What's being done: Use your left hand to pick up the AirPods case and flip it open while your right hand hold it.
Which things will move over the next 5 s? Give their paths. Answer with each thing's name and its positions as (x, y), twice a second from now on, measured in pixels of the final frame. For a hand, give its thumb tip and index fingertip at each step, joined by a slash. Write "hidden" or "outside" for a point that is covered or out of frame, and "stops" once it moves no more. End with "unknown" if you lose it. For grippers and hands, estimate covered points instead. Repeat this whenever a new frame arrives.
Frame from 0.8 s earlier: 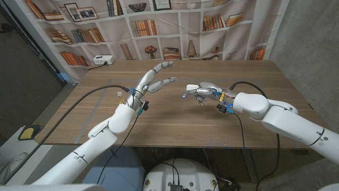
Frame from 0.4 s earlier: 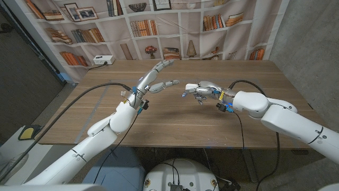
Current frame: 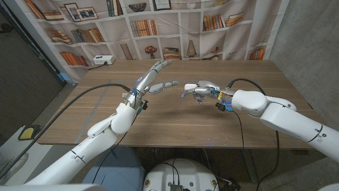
white AirPods case: (191, 88) (189, 88) (188, 88) (187, 89) (186, 89) (185, 90) (185, 90) (184, 91) (183, 91) stops
left robot hand: (178, 83)/(172, 61) (180, 84)/(174, 61) (182, 86)/(175, 63) (183, 88)/(176, 64) (183, 90)/(177, 65) (184, 90)/(178, 66) (184, 90)/(178, 67) (183, 91)/(177, 68) (182, 92)/(176, 68) (180, 88)/(173, 68) (179, 88)/(173, 68)
right robot hand: (184, 92)/(189, 86) (183, 93)/(187, 87) (182, 93)/(186, 87) (180, 93)/(185, 88) (179, 94)/(184, 88) (178, 95)/(183, 89) (178, 95)/(183, 89) (177, 95)/(182, 90) (177, 96)/(182, 90) stops

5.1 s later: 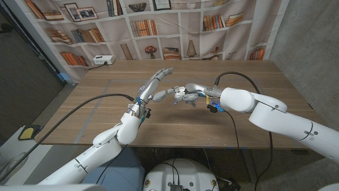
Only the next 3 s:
left robot hand: (179, 88)/(173, 68) (178, 86)/(172, 69) (177, 85)/(170, 69) (174, 83)/(168, 69) (165, 82)/(160, 69) (156, 81)/(152, 69) (150, 81)/(149, 70)

